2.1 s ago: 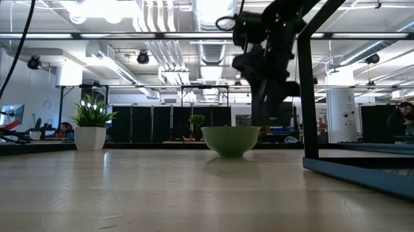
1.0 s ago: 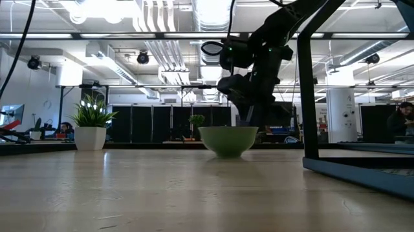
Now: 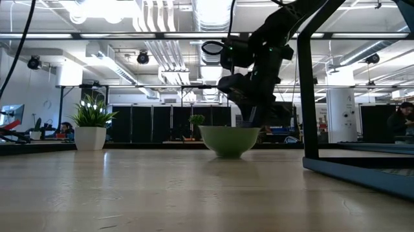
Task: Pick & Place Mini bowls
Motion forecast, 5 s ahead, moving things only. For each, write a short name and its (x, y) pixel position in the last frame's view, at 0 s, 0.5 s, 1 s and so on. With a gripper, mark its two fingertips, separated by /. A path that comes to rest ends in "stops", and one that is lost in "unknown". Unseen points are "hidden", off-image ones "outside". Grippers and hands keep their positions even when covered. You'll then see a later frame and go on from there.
green mini bowl: (229, 141) (232, 138) (245, 103) hidden hidden hidden hidden hidden hidden hidden hidden
robot's right gripper: (245, 139)/(246, 139) (247, 136)/(248, 136) (250, 110)/(250, 110) (288, 74)/(289, 74) (339, 37)/(339, 38) outside outside outside outside outside outside

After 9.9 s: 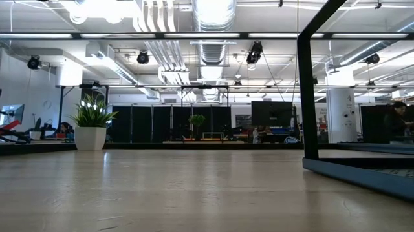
robot's left gripper: outside outside outside outside outside (101, 21)/(101, 21) (104, 32)/(104, 32) (105, 55)/(105, 55) (106, 62)/(106, 62) stops
robot's right gripper: outside outside outside outside outside outside (359, 5)/(359, 5) (357, 26)/(357, 26) (353, 35)/(352, 36) stops

